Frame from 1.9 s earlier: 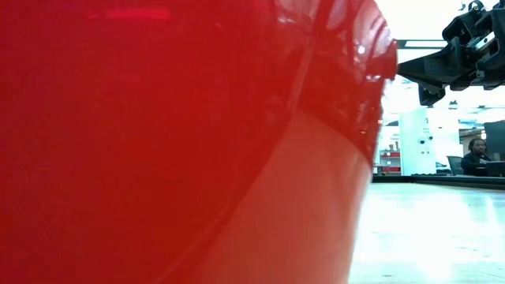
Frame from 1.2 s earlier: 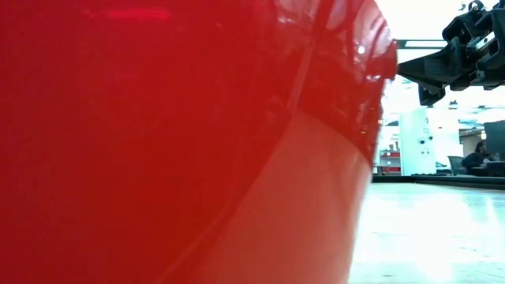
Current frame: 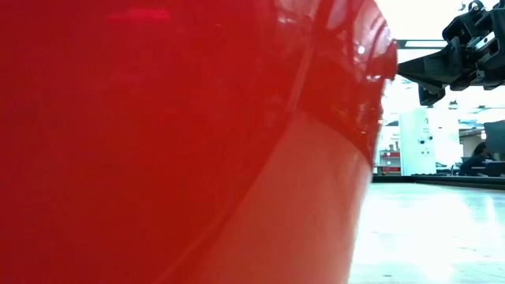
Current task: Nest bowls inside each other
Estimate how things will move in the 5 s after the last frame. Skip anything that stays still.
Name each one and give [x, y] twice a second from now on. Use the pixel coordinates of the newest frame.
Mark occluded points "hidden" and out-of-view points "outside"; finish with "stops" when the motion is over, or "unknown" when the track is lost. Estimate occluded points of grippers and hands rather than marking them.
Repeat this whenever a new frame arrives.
red bowl: [186, 139] [186, 139] [186, 139] [186, 139] [187, 139] [187, 138] [173, 136] [138, 134] [103, 136] [92, 144] [92, 144]

